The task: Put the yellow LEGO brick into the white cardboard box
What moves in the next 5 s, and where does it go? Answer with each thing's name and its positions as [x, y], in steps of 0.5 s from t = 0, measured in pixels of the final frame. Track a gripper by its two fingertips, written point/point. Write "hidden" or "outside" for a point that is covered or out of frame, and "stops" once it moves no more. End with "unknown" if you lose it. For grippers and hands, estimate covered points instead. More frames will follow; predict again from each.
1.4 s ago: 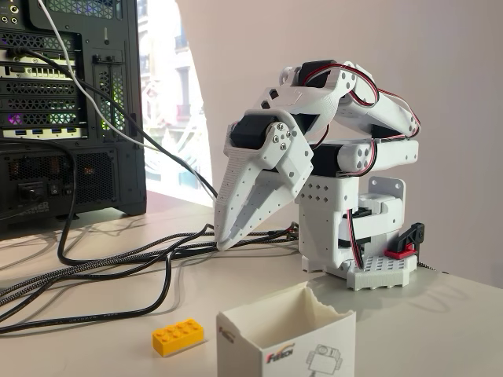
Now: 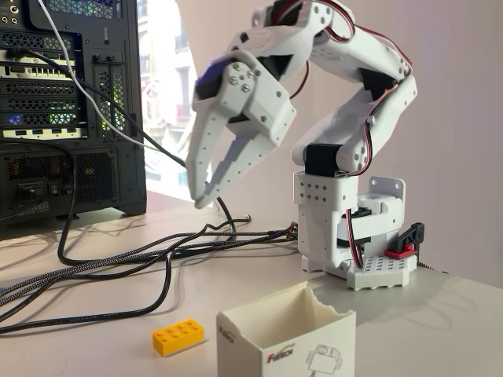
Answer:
yellow LEGO brick: [178, 337] [178, 337] [178, 337] [178, 337] [178, 337] [181, 339] [188, 343] [169, 323] [193, 265] [267, 239] hidden
gripper: [196, 205]/[196, 205] [164, 213]/[161, 211] [171, 267]/[147, 255] [212, 299]/[191, 288] [206, 324]/[170, 299] [200, 350]/[170, 326] [197, 352]/[184, 343] [184, 328]/[167, 323] [204, 271]/[181, 270] [286, 242]/[263, 237] [309, 247]/[285, 243]

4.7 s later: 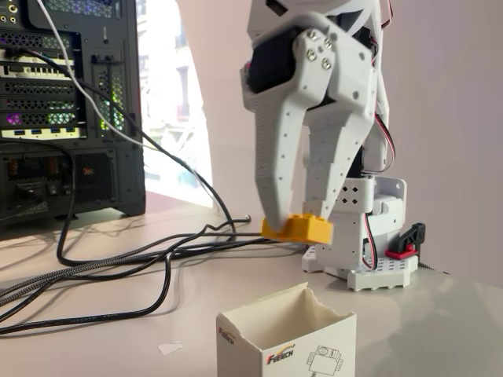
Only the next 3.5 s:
gripper: [304, 242]/[282, 237] [307, 253]/[270, 247] [289, 242]/[289, 242] [243, 244]/[243, 244] [222, 253]/[222, 253] [216, 240]/[216, 240] stops

